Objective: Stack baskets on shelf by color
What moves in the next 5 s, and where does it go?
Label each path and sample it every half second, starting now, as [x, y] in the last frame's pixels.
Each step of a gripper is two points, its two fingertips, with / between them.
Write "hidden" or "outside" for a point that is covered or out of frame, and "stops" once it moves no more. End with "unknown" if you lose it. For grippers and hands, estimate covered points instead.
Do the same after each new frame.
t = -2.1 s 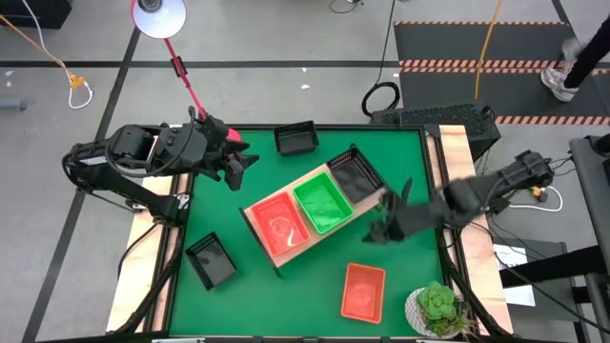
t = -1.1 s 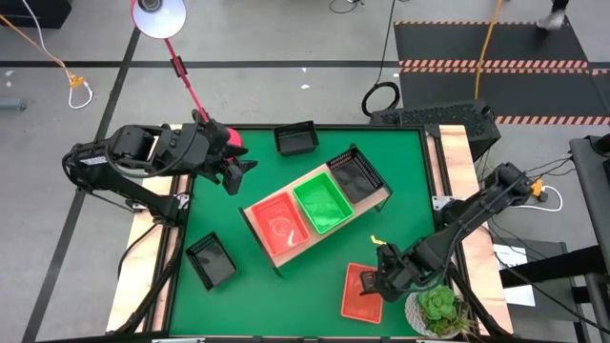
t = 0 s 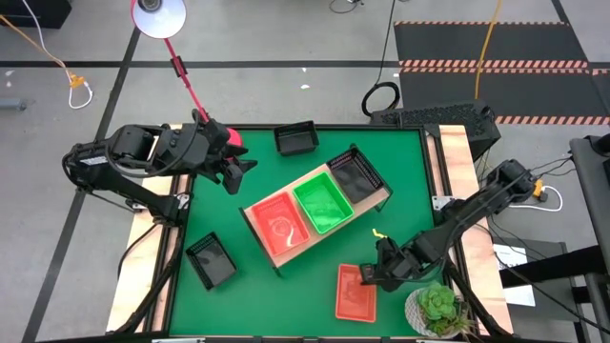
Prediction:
red plastic basket: [356, 293] [359, 297] [356, 277] [352, 263] [349, 250] [344, 241] [334, 233] [303, 219] [281, 217] [281, 222] [280, 225]
robot's left gripper: [249, 151]/[258, 162] [249, 151]/[258, 162] [258, 163]/[266, 174] [291, 177]/[300, 189] [323, 201]/[331, 216] [330, 209]/[334, 221] [319, 212]/[319, 213] [283, 194]/[283, 195] [264, 194]/[264, 195] [262, 199]/[263, 200] [260, 202]/[261, 204]
robot's right gripper: [373, 284]/[380, 283] [369, 280]/[370, 280] [365, 257]/[366, 257] [355, 213]/[356, 213] [353, 212]/[353, 212] [350, 212]/[351, 212] [341, 209]/[342, 208] [336, 184]/[335, 181] [353, 177]/[349, 172] stops

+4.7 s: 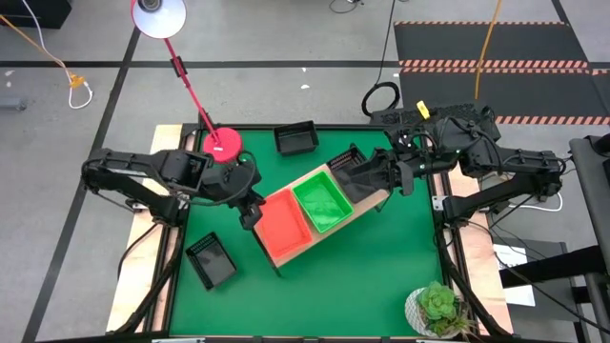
black plastic basket: [211, 260] [211, 260] [211, 260] [211, 260] [211, 260] [205, 264] [197, 265] [211, 262] [230, 258] [257, 240] [276, 226]
robot's left gripper: [265, 201]/[265, 202] [256, 199]/[259, 203] [214, 199]/[219, 208] [216, 222]/[219, 234] [206, 232]/[208, 242] [207, 239]/[207, 240] [201, 242]/[201, 243] [192, 232]/[192, 233] [219, 230]/[219, 231] [249, 213]/[249, 213] [259, 202]/[259, 203]
robot's right gripper: [353, 179]/[348, 173] [353, 179]/[348, 174] [352, 186]/[349, 180] [351, 185]/[349, 179] [351, 185]/[349, 179] [351, 184]/[349, 178] [342, 181]/[342, 177] [306, 189]/[310, 180] [283, 212]/[286, 198] [275, 223]/[278, 207] [282, 209]/[285, 203]

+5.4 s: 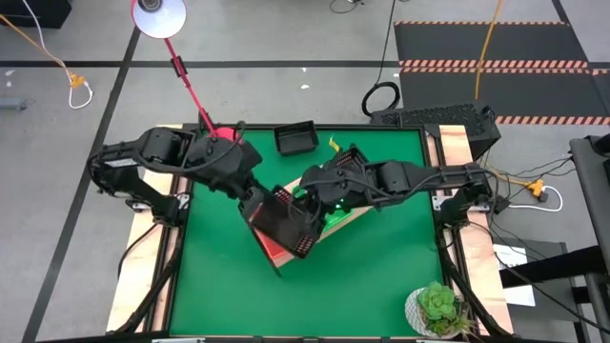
black plastic basket: [284, 222] [323, 189] [334, 179] [345, 170] [354, 163] [356, 165] [357, 167] [357, 169] [355, 171] stops
robot's left gripper: [273, 195]/[274, 197] [280, 146]/[287, 157] [271, 108]/[279, 115] [264, 99]/[272, 105] [265, 97]/[272, 105] [265, 106]/[272, 115] [265, 106]/[272, 115] [267, 114]/[273, 123] [273, 132]/[279, 140] [279, 129]/[283, 137] [282, 137]/[284, 146]
robot's right gripper: [292, 200]/[292, 199] [328, 170]/[328, 169] [351, 136]/[352, 136] [355, 148]/[355, 148] [361, 152]/[361, 152] [362, 155]/[362, 155] [363, 158]/[363, 158] [364, 157]/[365, 157] [363, 159]/[365, 158] [364, 160]/[366, 159] [362, 144]/[366, 142]

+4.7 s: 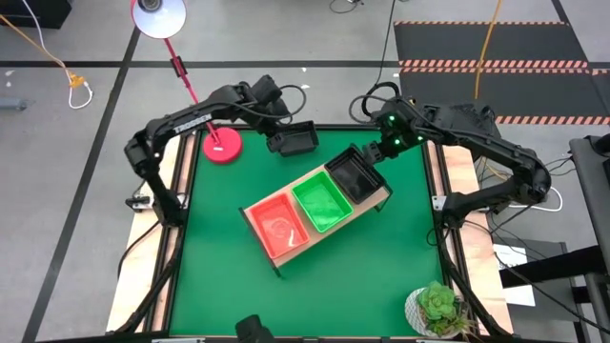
black plastic basket: [296, 138] [296, 138] [297, 138] [297, 138] [298, 125] [306, 134] [313, 141] [315, 138] [317, 135] [328, 133] [348, 139]
robot's left gripper: [280, 131]/[284, 140] [285, 140]/[285, 150] [287, 145]/[287, 154] [286, 151]/[286, 152] [285, 138]/[285, 139] [287, 141]/[287, 142] [293, 154]/[293, 154] [295, 149]/[295, 150] [296, 144]/[296, 145] [303, 130]/[302, 140] [284, 105]/[289, 121]
robot's right gripper: [363, 158]/[367, 156] [365, 133]/[369, 132] [368, 126]/[371, 125] [364, 123]/[368, 122] [348, 116]/[353, 114] [324, 107]/[328, 100] [325, 126]/[328, 119] [328, 124]/[330, 120] [330, 125]/[331, 123] [339, 121]/[339, 121] [369, 129]/[370, 128]

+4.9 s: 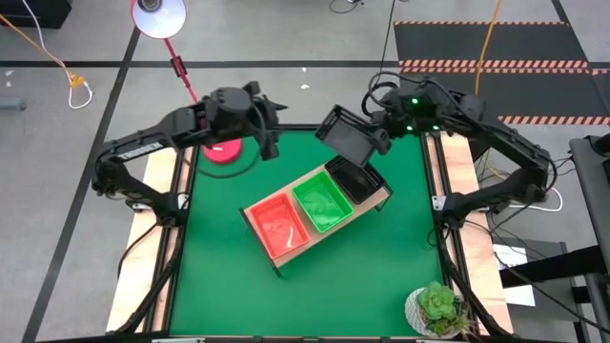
black plastic basket: [347, 135] [354, 156] [356, 168] stops
robot's left gripper: [289, 108]/[294, 126] [276, 107]/[281, 116] [281, 120]/[285, 129] [282, 126]/[286, 135] [277, 133]/[281, 141] [263, 161]/[263, 162] [248, 172]/[249, 173] [251, 177]/[251, 177] [248, 185]/[248, 185] [243, 185]/[243, 185] [243, 184]/[243, 184]
robot's right gripper: [365, 127]/[365, 127] [374, 146]/[374, 145] [374, 163]/[375, 162] [373, 164]/[373, 163] [377, 166]/[381, 163] [384, 166]/[384, 166] [375, 182]/[375, 182] [390, 192]/[390, 192] [390, 198]/[390, 198] [388, 199]/[388, 199] [385, 204]/[385, 204]

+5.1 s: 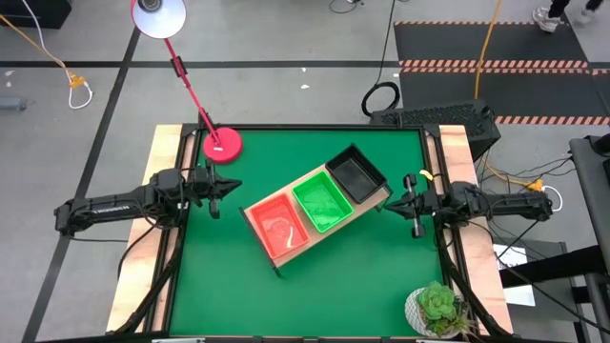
robot's left gripper: [243, 184]/[243, 184] [243, 184]/[243, 184] [243, 190]/[243, 190] [243, 194]/[243, 194] [238, 200]/[238, 200] stops

